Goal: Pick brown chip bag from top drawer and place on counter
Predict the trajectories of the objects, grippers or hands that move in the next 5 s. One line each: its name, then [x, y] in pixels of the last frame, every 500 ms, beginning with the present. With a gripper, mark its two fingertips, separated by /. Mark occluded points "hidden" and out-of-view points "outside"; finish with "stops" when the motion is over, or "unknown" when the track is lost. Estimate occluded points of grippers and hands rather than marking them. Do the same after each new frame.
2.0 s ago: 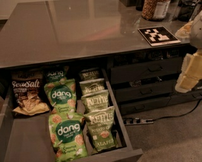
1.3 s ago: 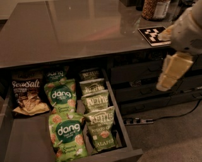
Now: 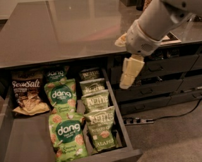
robot gripper: [116, 44]/[123, 87] [99, 49]/[102, 90] [94, 51]/[95, 91] [77, 57]/[81, 95] [65, 59]/[70, 98] [52, 62]/[58, 101] [36, 70]/[38, 107] [30, 72]/[27, 108] [30, 72]/[26, 107] [30, 73]/[24, 106] [30, 74]/[25, 106]

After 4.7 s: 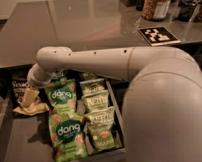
brown chip bag: [29, 93] [29, 93] [29, 93] [29, 93] [29, 93] [29, 93] [29, 93] [28, 92] [28, 91] [24, 91] [20, 90]
robot gripper: [30, 73]/[24, 106] [30, 74]/[26, 106] [31, 75]/[27, 106] [31, 77]/[28, 107] [31, 78]/[28, 109] [29, 84]/[24, 114] [27, 94]/[23, 113] [25, 102]/[24, 110] [25, 102]/[24, 108] [22, 100]/[20, 106] [19, 98]/[18, 104]

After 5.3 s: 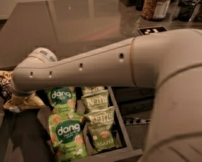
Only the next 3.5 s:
brown chip bag: [18, 90] [19, 86] [19, 85] [15, 86] [8, 87] [18, 91] [28, 96] [59, 97]
robot gripper: [17, 97]/[16, 103] [18, 95]/[17, 101] [18, 94]/[17, 101] [13, 93]/[13, 101] [3, 90]/[3, 101] [18, 98]/[18, 109] [33, 106]/[33, 116] [65, 107]/[63, 117]

